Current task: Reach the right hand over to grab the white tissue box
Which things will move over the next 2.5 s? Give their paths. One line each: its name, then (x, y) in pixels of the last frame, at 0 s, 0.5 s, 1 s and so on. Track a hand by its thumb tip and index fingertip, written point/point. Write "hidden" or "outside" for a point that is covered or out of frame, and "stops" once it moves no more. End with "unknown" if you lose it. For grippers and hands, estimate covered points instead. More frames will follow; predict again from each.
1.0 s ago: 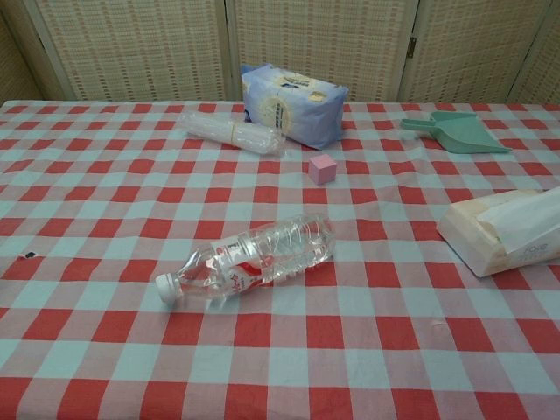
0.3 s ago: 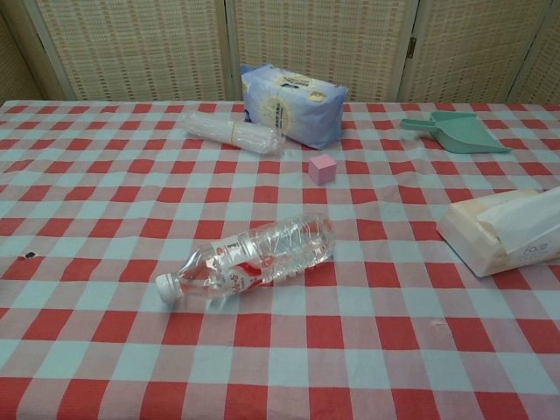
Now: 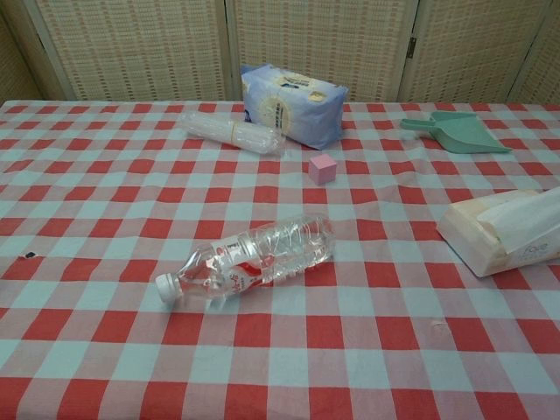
white tissue sheet: (527, 219) (527, 219) (525, 212) (528, 211) (522, 154) (528, 72)
right hand: outside (558, 218)/(548, 179) (551, 219)/(528, 183) (555, 197)/(543, 186) (557, 102)/(546, 94) outside

